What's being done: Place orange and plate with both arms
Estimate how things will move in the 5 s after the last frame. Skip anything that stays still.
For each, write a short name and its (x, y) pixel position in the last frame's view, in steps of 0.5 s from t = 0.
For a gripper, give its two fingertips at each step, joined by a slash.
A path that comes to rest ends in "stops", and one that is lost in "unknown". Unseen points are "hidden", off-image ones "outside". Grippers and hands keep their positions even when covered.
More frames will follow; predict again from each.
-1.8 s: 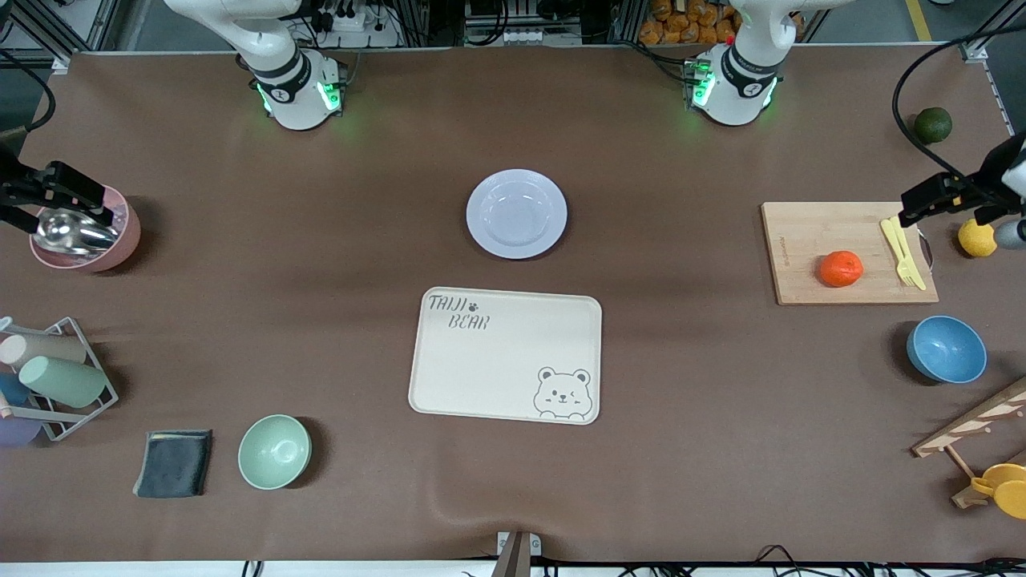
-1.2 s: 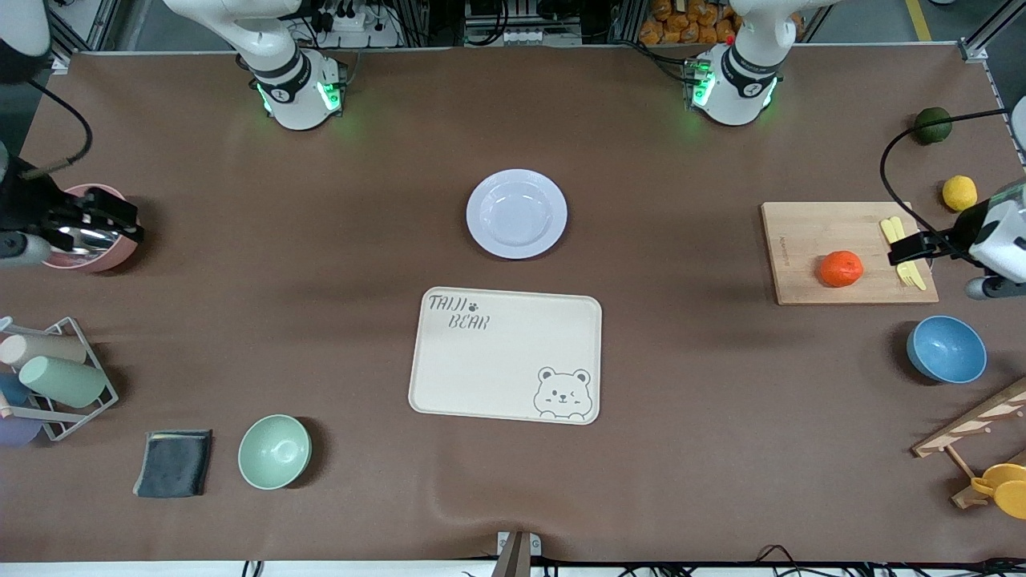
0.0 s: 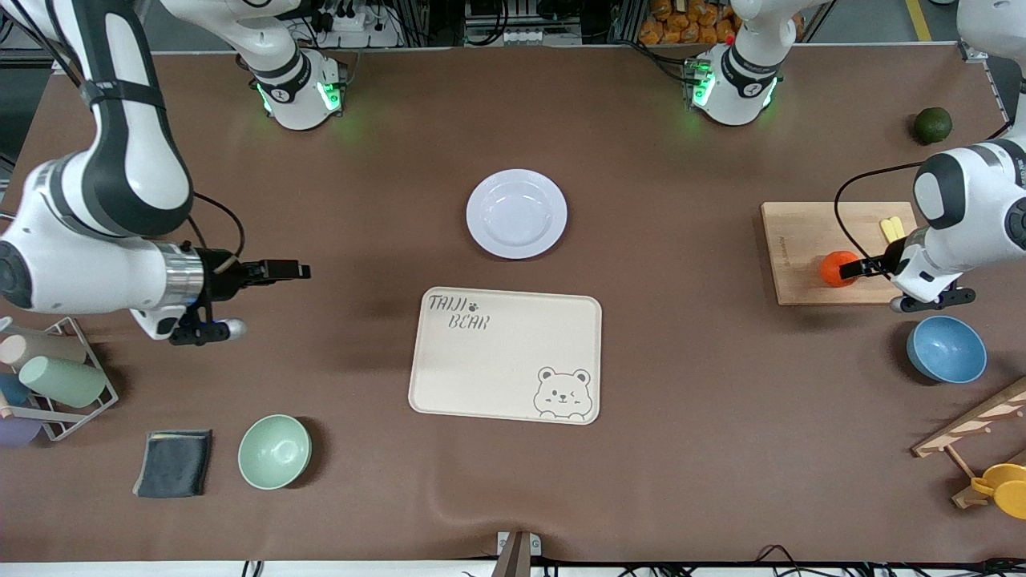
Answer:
orange: (840, 268) (840, 268) (840, 268) (840, 268) (829, 276) (716, 280) (584, 248) (522, 222) (517, 214) stops
robot's left gripper: (845, 276)/(887, 268) (838, 277)/(879, 270) (829, 275)/(869, 268) (830, 274)/(859, 269) (818, 283)/(848, 279) (698, 287)/(730, 280) (568, 260)/(597, 248) (508, 229)/(533, 214) (505, 221)/(529, 205) (501, 240)/(533, 215) (597, 298)/(630, 265)
robot's right gripper: (270, 278)/(308, 272) (319, 281)/(352, 280) (337, 274)/(368, 270) (349, 273)/(375, 268) (355, 272)/(379, 268) (371, 268)/(394, 264) (381, 268)/(404, 263) (396, 261)/(417, 253) (402, 256)/(420, 246) (416, 252)/(435, 243) (438, 243)/(455, 235)

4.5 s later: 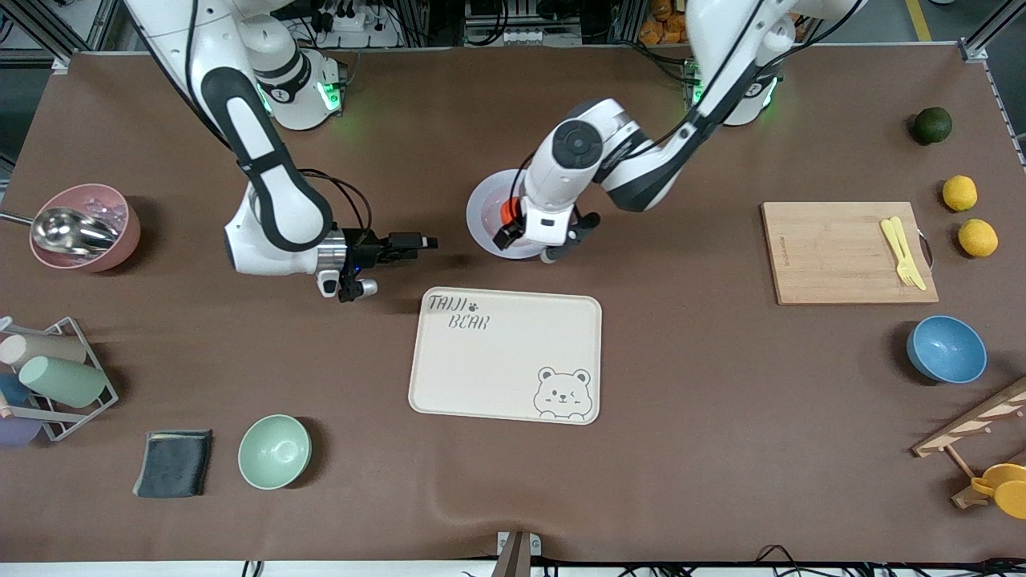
orange: (516, 213) (516, 213) (516, 213) (516, 213) (517, 213) (518, 213) (528, 217) (540, 222) (553, 226) (555, 246) (541, 297)
white plate: (516, 213) (516, 213) (516, 213) (516, 213) (517, 213) (518, 212) (524, 212) (532, 212) (543, 216) (545, 233) (531, 283)
robot's left gripper: (505, 243)/(536, 218) (606, 303)/(640, 270) (690, 325)/(734, 295) (789, 309)/(842, 289) (878, 256)/(940, 242) (892, 245)/(955, 231) stops
robot's right gripper: (418, 252)/(437, 242) (438, 243)/(455, 235) (458, 238)/(475, 231) (465, 236)/(480, 229) (474, 230)/(488, 224) (476, 227)/(488, 222) (485, 221)/(489, 219) (492, 219)/(494, 217) (503, 217)/(504, 216) (504, 234)/(505, 234) (476, 283)/(477, 283)

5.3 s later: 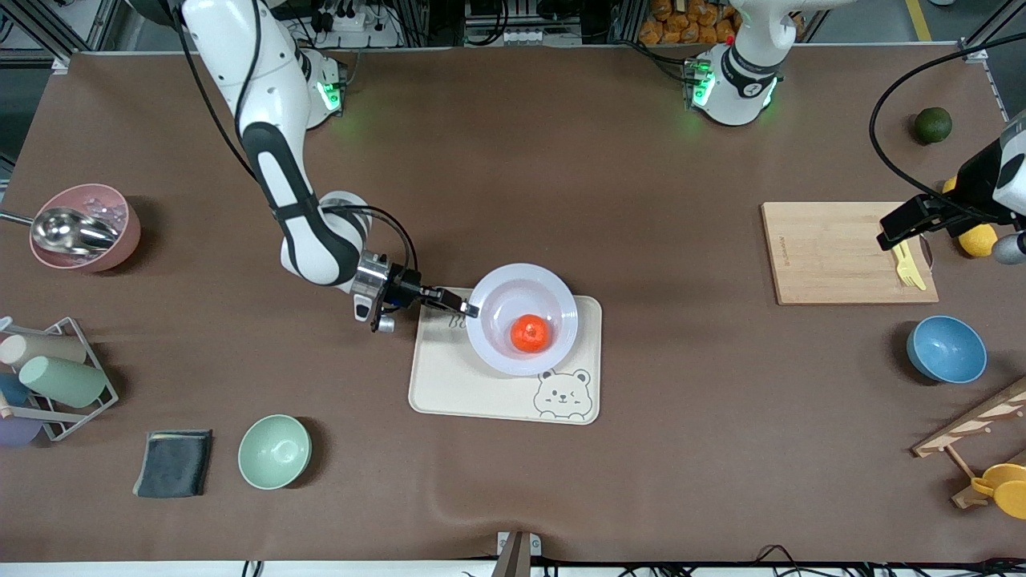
orange: (531, 333) (520, 362) stops
white plate: (521, 319) (512, 347) stops
robot's right gripper: (478, 312)/(479, 312) (470, 338)/(470, 338) (465, 342)/(467, 342) (459, 341)/(466, 341) (454, 337)/(461, 337) (443, 333)/(454, 336) (390, 321)/(411, 325) (299, 312)/(325, 312) (223, 314)/(253, 309) (156, 292)/(198, 279) (115, 250)/(166, 237)

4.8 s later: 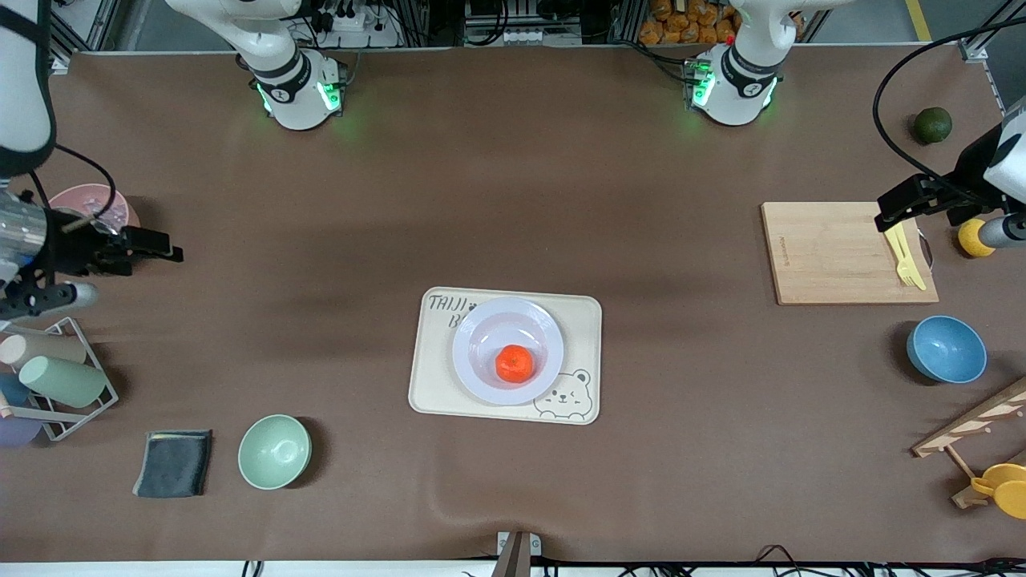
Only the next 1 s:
robot's right gripper: (133, 269)/(180, 256) (97, 228)/(151, 214) (60, 212)/(122, 200)

